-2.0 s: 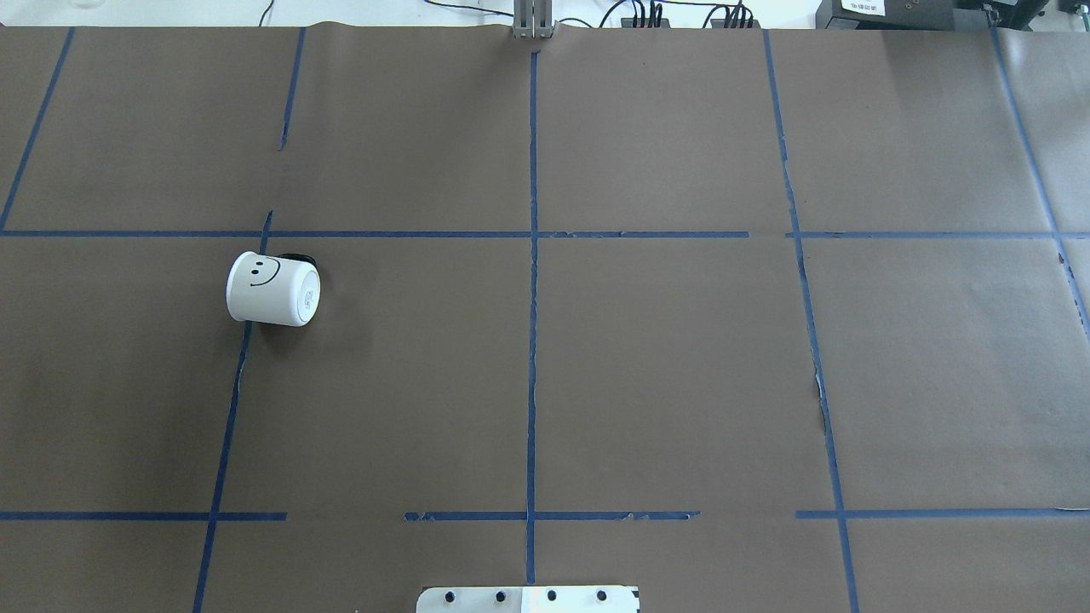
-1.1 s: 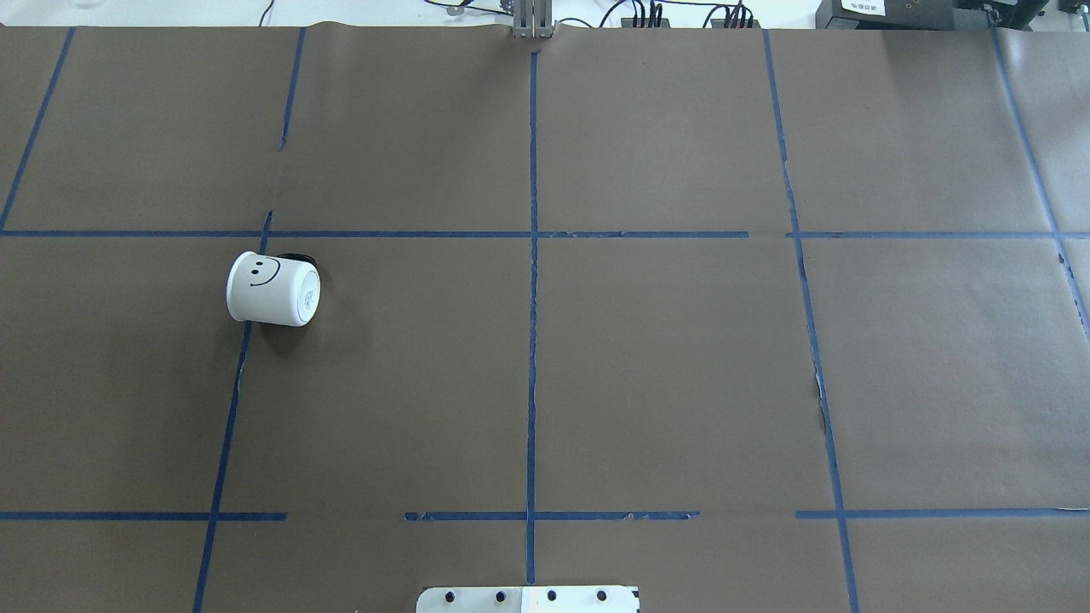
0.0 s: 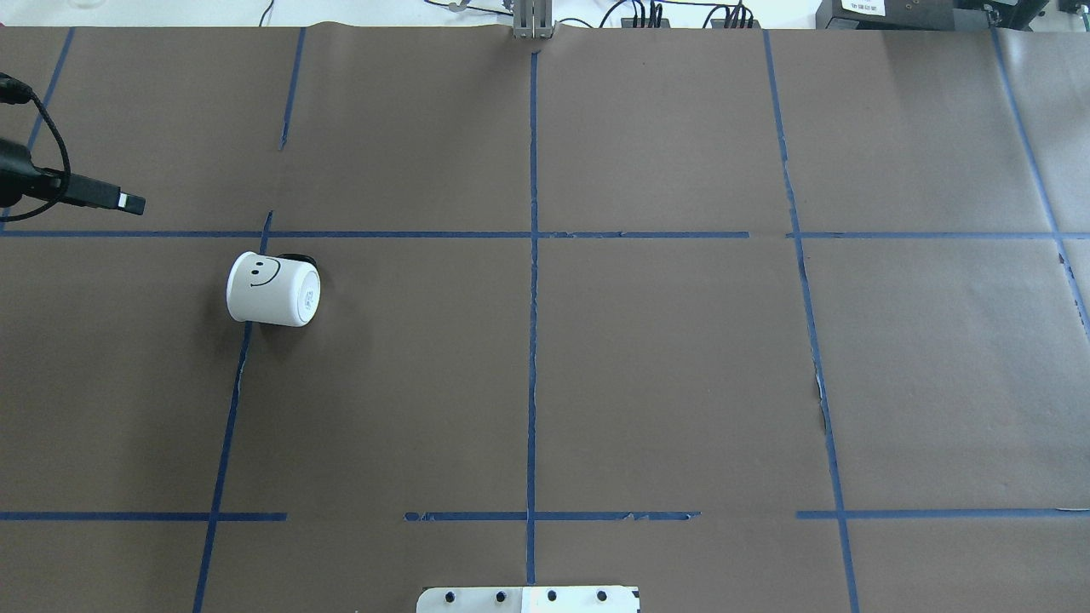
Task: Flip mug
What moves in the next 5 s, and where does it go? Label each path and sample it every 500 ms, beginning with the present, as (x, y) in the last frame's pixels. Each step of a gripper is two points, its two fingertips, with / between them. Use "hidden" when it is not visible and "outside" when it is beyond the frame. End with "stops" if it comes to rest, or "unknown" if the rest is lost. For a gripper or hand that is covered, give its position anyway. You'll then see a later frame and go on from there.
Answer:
white smiley mug: (272, 289) (272, 289) (272, 289) (272, 289) (272, 289) (272, 289) (272, 291) (287, 288) (319, 288) (361, 280) (433, 276)
robot's left gripper: (102, 200)/(144, 207) (145, 236)/(182, 222) (181, 262)/(211, 237) (228, 272)/(257, 249) (250, 275)/(279, 253) (261, 278)/(284, 260) (276, 273)/(287, 264) (297, 264)/(299, 261) (327, 258)/(328, 255) (371, 252)/(373, 250) (461, 238)/(464, 236)

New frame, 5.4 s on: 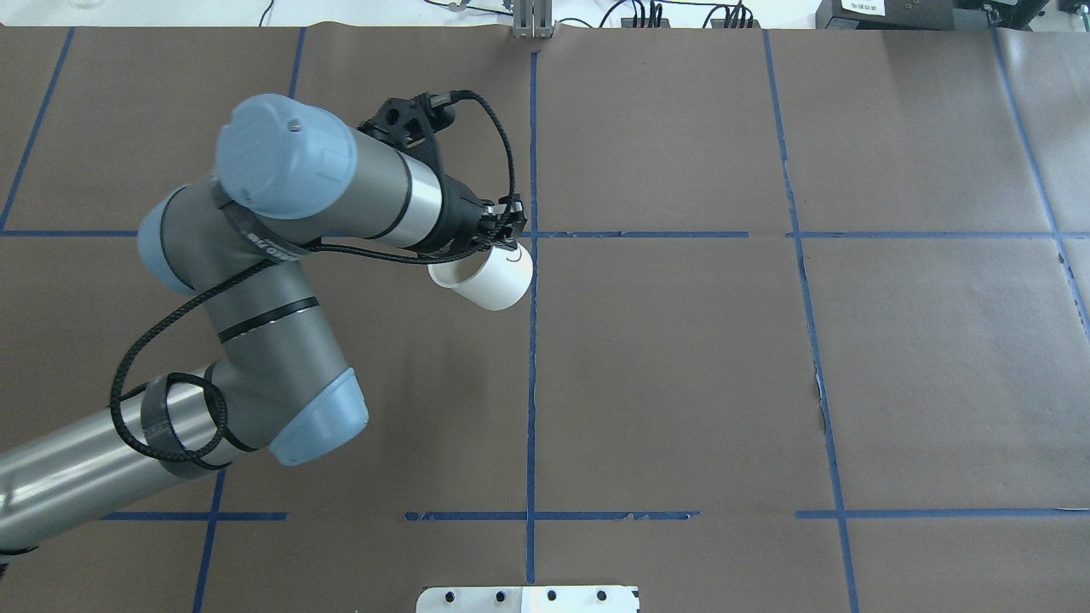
white smiley mug: (484, 272) (515, 304) (525, 304) (531, 311) (535, 318) stops
robot's left gripper: (509, 245)/(513, 243) (538, 286)/(543, 285) (549, 293)/(554, 293) (553, 311)/(557, 311) (557, 312)/(564, 312) (543, 313)/(586, 317) (541, 304)/(610, 311) (493, 239)/(566, 256) (351, 134)/(420, 167) (178, 99)/(234, 140) outside/(51, 161)

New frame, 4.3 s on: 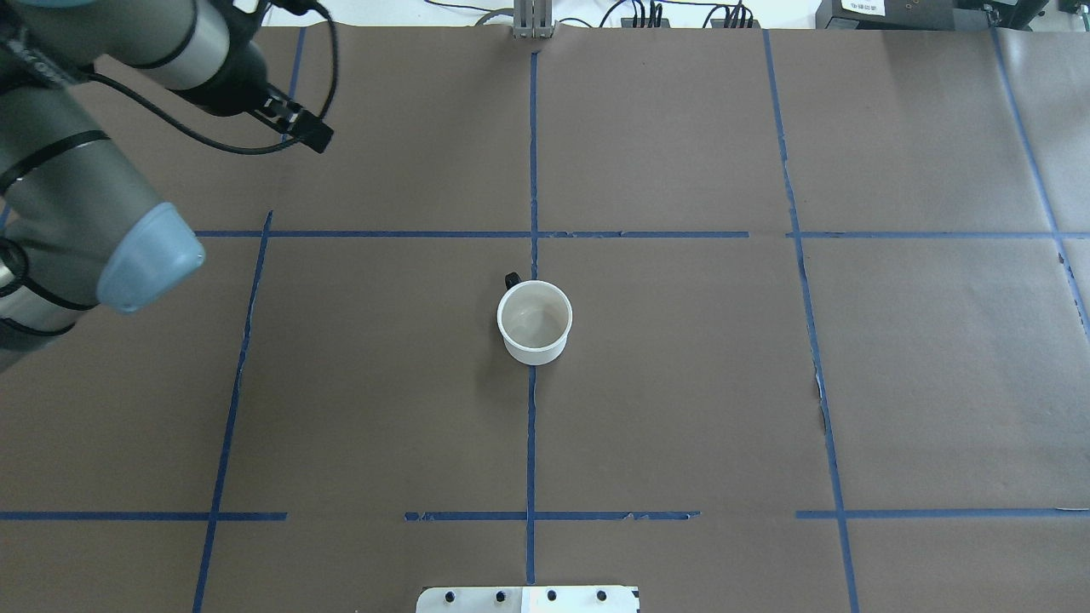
robot's left gripper: (255, 103)/(317, 143) (71, 103)/(126, 140) outside outside outside outside outside outside outside outside outside

